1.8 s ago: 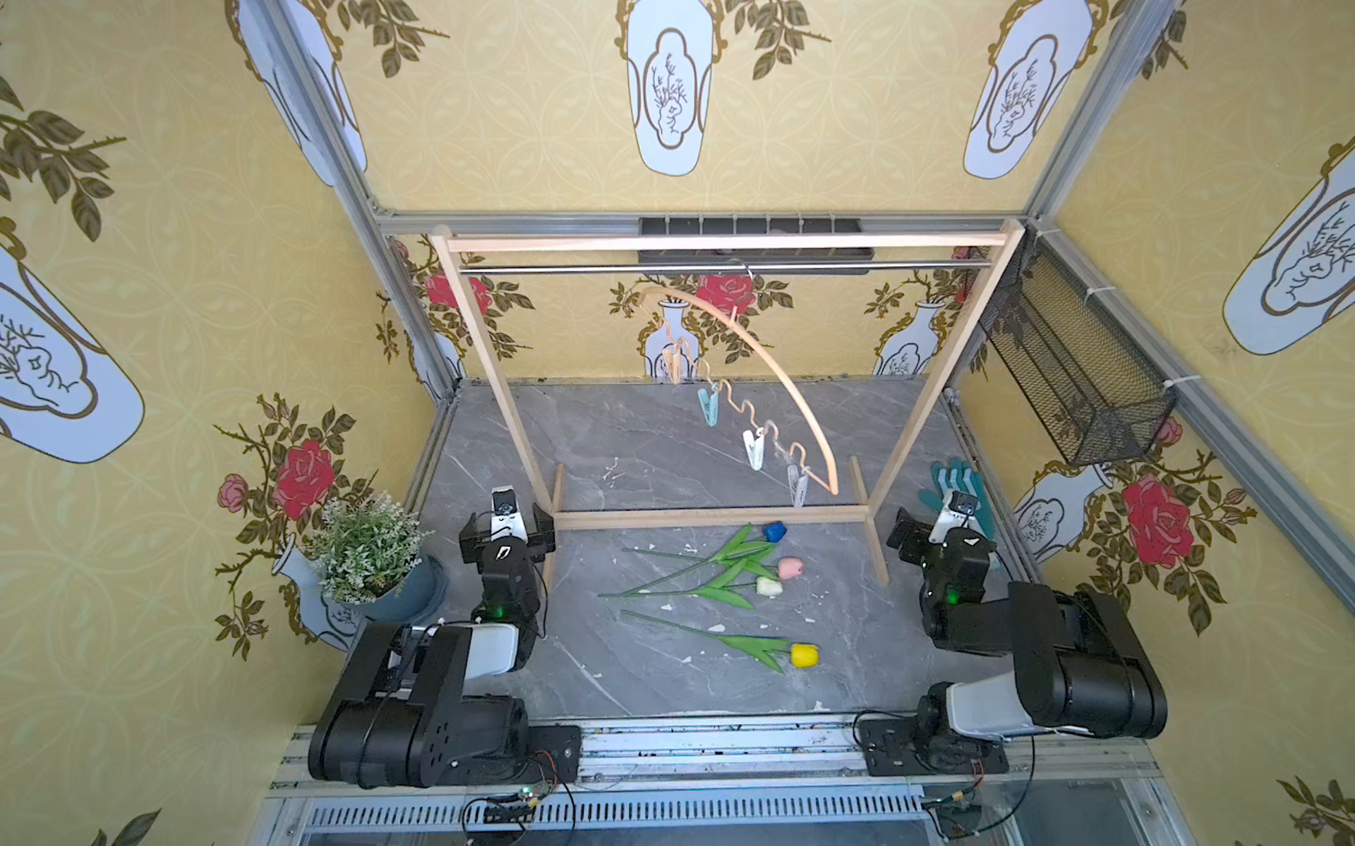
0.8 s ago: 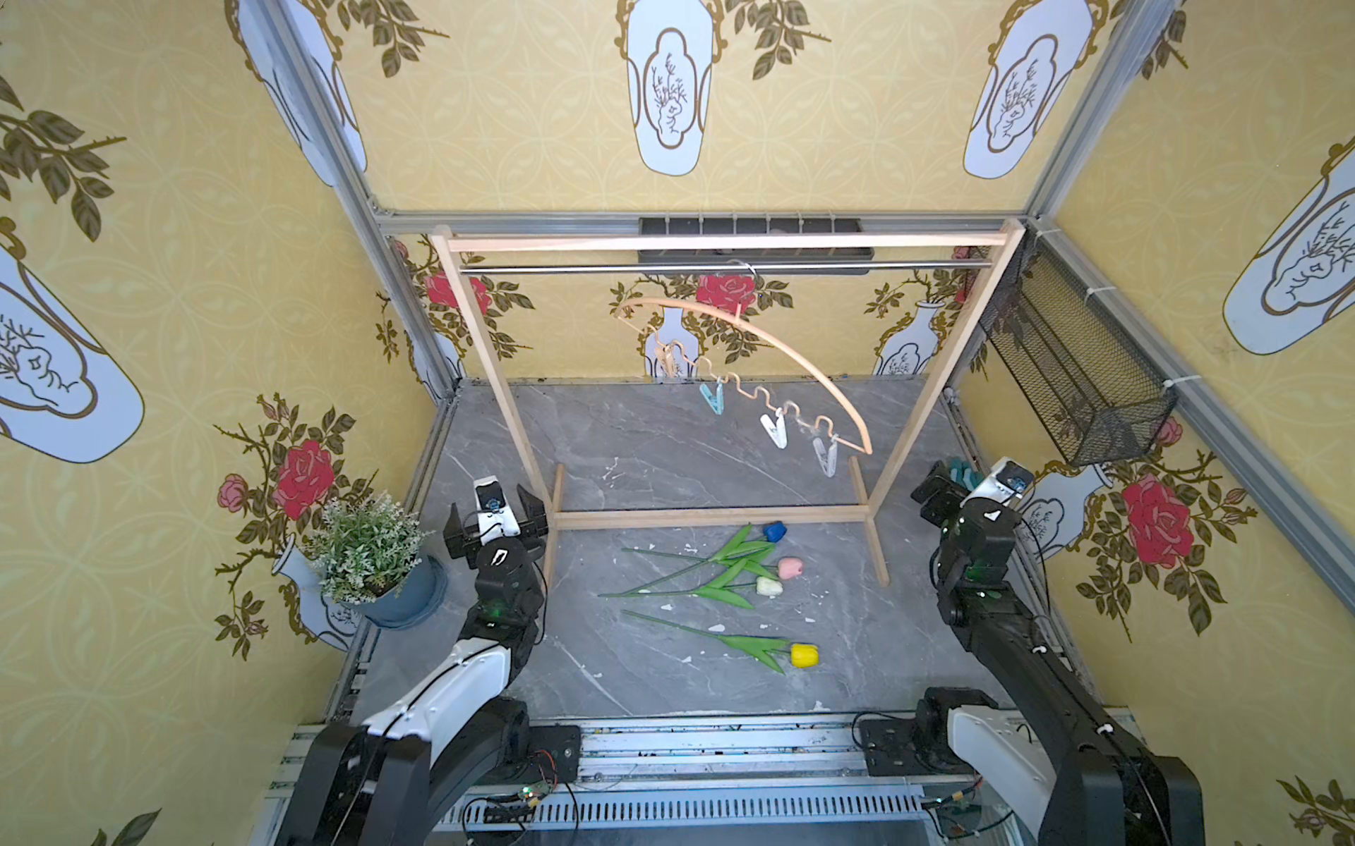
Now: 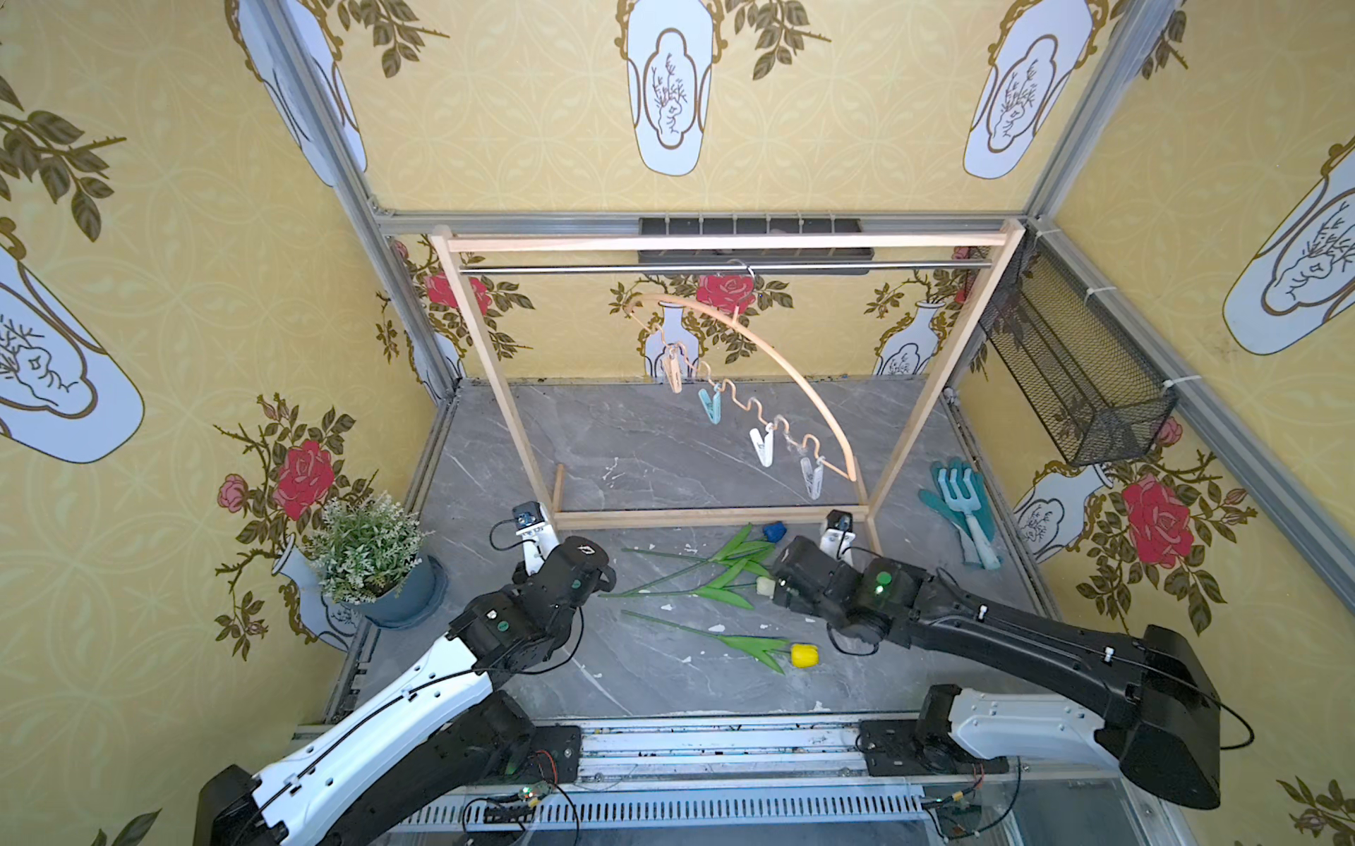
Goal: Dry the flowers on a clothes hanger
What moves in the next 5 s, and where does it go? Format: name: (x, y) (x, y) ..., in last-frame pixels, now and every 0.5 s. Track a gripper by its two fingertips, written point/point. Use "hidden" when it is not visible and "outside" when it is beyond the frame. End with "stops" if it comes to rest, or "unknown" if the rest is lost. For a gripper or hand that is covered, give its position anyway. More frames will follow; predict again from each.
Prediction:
yellow tulip: (741, 643) (741, 643) (741, 643) (728, 660) (723, 629) (720, 610) (720, 607) (709, 587) (708, 581) (711, 590) (733, 615)
robot's left gripper: (549, 555)/(581, 543) (582, 545)/(597, 539) (575, 557)/(598, 548) (576, 559)/(596, 550) (571, 554)/(595, 543) (632, 546)/(658, 543) (662, 541)/(671, 539) (669, 524)/(671, 524) (680, 512)/(681, 512) (690, 519)/(691, 519) (673, 509)/(688, 512)
robot's right gripper: (785, 575)/(842, 587) (703, 627)/(716, 618) (694, 636)/(703, 628) (687, 635)/(687, 635) (677, 613)/(678, 612) (675, 569)/(676, 569) (680, 559)/(680, 559) (684, 558)/(703, 544) (700, 549)/(715, 540) (695, 544)/(698, 543) (692, 553)/(693, 552)

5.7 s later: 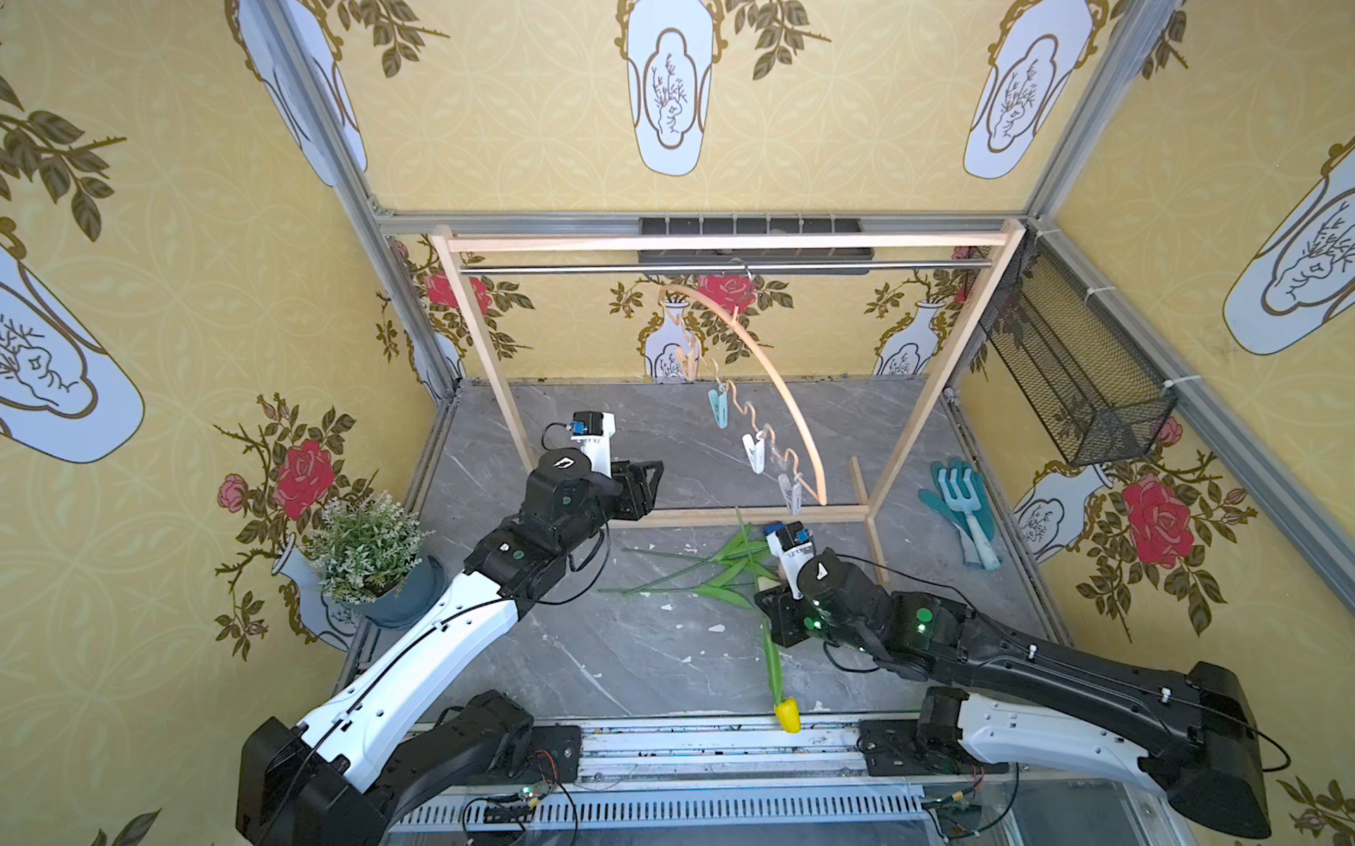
yellow tulip: (771, 654) (817, 537) (790, 448) (766, 427) (758, 427) (749, 429) (737, 440) (735, 444) (730, 463) (720, 456) (712, 457)
robot's left gripper: (630, 464)/(661, 465) (626, 424)/(662, 424) (647, 387)/(678, 390) (660, 376)/(686, 381) (666, 373)/(690, 380) (673, 365)/(696, 377) (670, 354)/(694, 366) (674, 354)/(684, 359) (680, 359)/(688, 362) stops
robot's right gripper: (757, 597)/(759, 597) (821, 484)/(822, 484) (783, 403)/(784, 403) (758, 382)/(759, 382) (746, 383)/(747, 382) (738, 387)/(738, 387) (722, 394)/(723, 393) (719, 401)/(720, 400) (726, 414)/(727, 414) (717, 404)/(718, 405) (705, 405)/(705, 405)

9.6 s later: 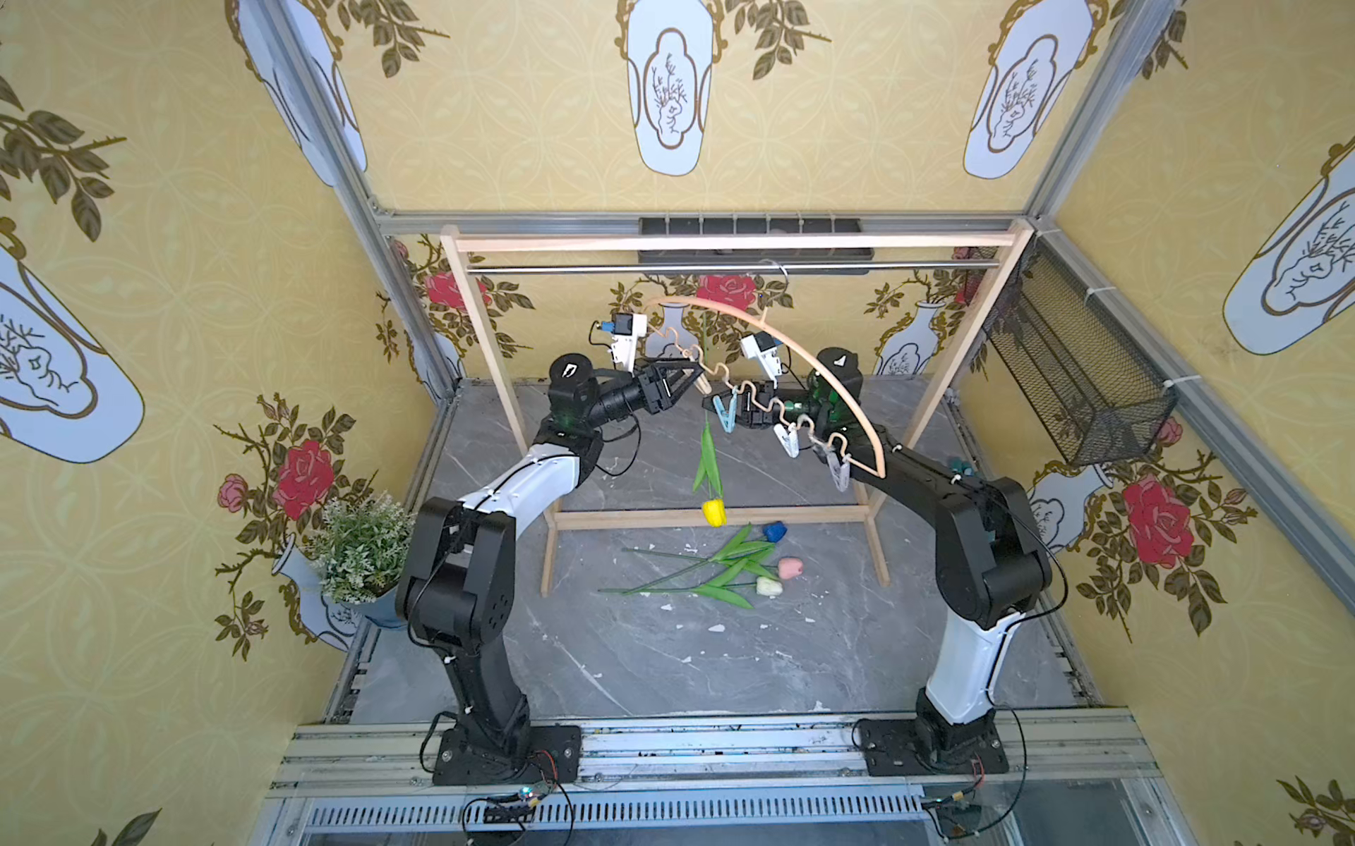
yellow tulip: (707, 455) (702, 448) (692, 428) (698, 424) (708, 409) (719, 417) (728, 424) (734, 414) (751, 409) (749, 401) (754, 410)
white tulip: (709, 592) (709, 592) (709, 592) (709, 592) (709, 592) (709, 592) (709, 593) (709, 594) (709, 596) (707, 602) (704, 624)
peach clothes hanger with clips: (773, 385) (777, 387) (783, 385) (780, 389) (773, 393) (770, 397) (766, 402) (759, 402) (752, 401) stops
robot's left gripper: (690, 361)/(701, 366) (681, 376)/(698, 383) (646, 404)/(672, 408) (579, 473)/(619, 463) (560, 537)/(588, 518) (560, 546)/(584, 527) stops
robot's right gripper: (705, 401)/(705, 401) (707, 405)/(707, 405) (747, 427)/(752, 431) (802, 507)/(820, 513) (730, 583)/(743, 578) (672, 591)/(693, 575) (665, 596)/(681, 580) (663, 606)/(674, 592) (679, 608)/(690, 594) (673, 607)/(675, 603) (668, 619)/(669, 617)

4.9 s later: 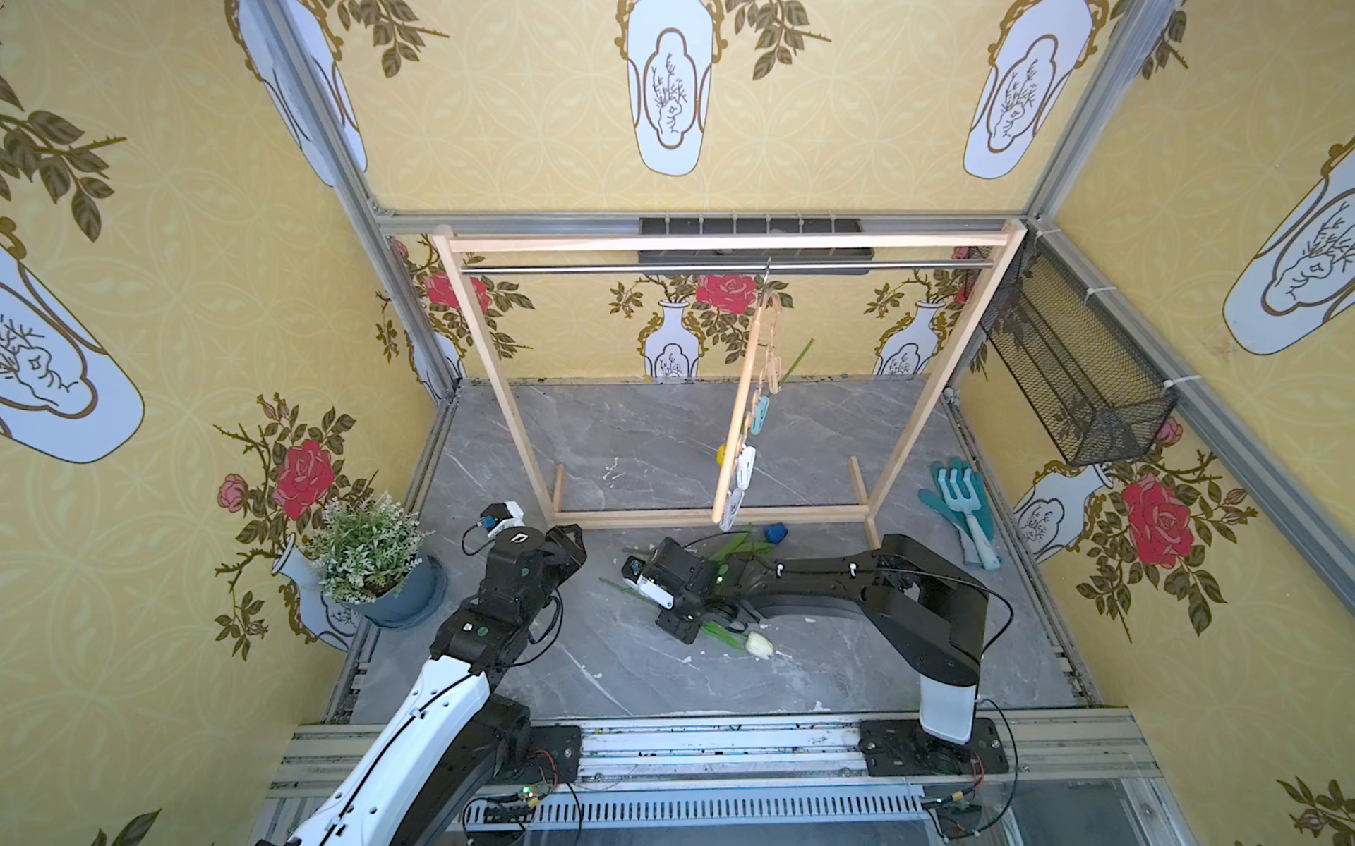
yellow tulip: (754, 412) (758, 409) (763, 417) (744, 400) (723, 412) (742, 408) (717, 410) (692, 434) (691, 428) (704, 415) (716, 411)
white tulip: (705, 622) (699, 613) (693, 576) (694, 567) (688, 569) (688, 569) (686, 569) (696, 581) stops
peach clothes hanger with clips: (747, 404) (739, 398) (741, 399) (755, 396) (761, 400) (767, 399) (770, 394) stops
robot's left gripper: (560, 544)/(579, 528) (545, 534)/(566, 517) (551, 502)/(575, 487) (619, 504)/(634, 498) (642, 504)/(652, 501) (657, 507)/(661, 506) (666, 508)/(667, 508) (677, 509)/(679, 509) (690, 515)/(691, 515) stops
robot's right gripper: (667, 612)/(668, 611) (654, 606)/(655, 605) (664, 552)/(664, 551) (669, 528)/(669, 527) (664, 527)/(665, 526) (662, 528)/(663, 527) (671, 533)/(676, 531) (694, 543)/(703, 540) (690, 538)/(692, 536) stops

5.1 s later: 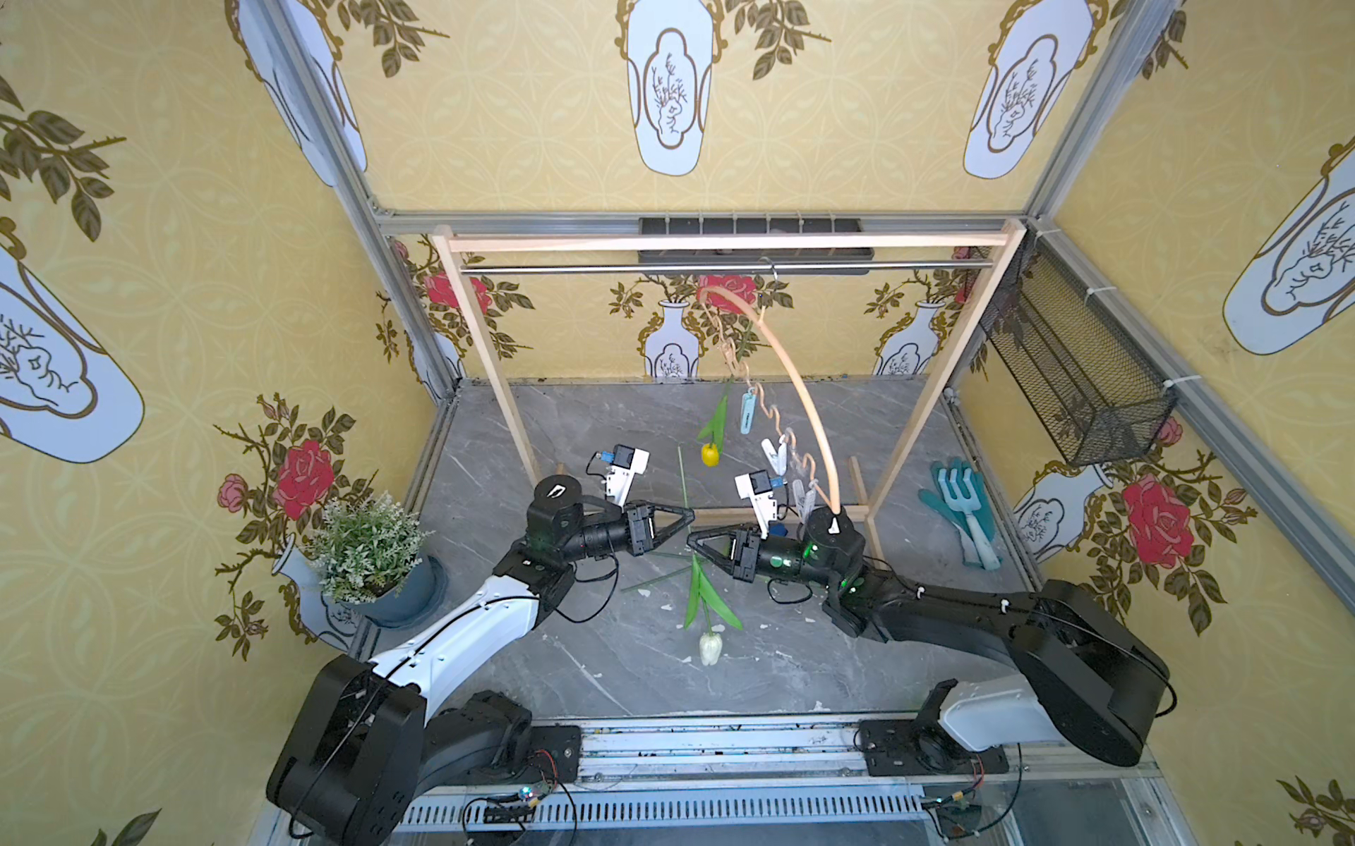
white tulip: (701, 586) (699, 586) (697, 589) (704, 604) (734, 617) (776, 588) (810, 543) (816, 509) (810, 494) (800, 489) (792, 495)
robot's left gripper: (692, 515)/(693, 515) (691, 516)/(692, 516) (688, 514)/(693, 515) (658, 486)/(678, 489) (624, 480)/(652, 479) (616, 477)/(646, 475) (617, 471)/(650, 469) (641, 437)/(673, 441) (671, 405)/(701, 414) (697, 401)/(722, 411) (714, 401)/(735, 413)
robot's right gripper: (689, 538)/(690, 537) (687, 539)/(688, 538) (687, 539)/(687, 539) (691, 547)/(691, 547) (722, 564)/(722, 564) (783, 542)/(783, 543) (812, 486)/(813, 486) (818, 461)/(819, 461) (805, 438)/(806, 439) (792, 439)/(793, 439) (778, 447)/(778, 447)

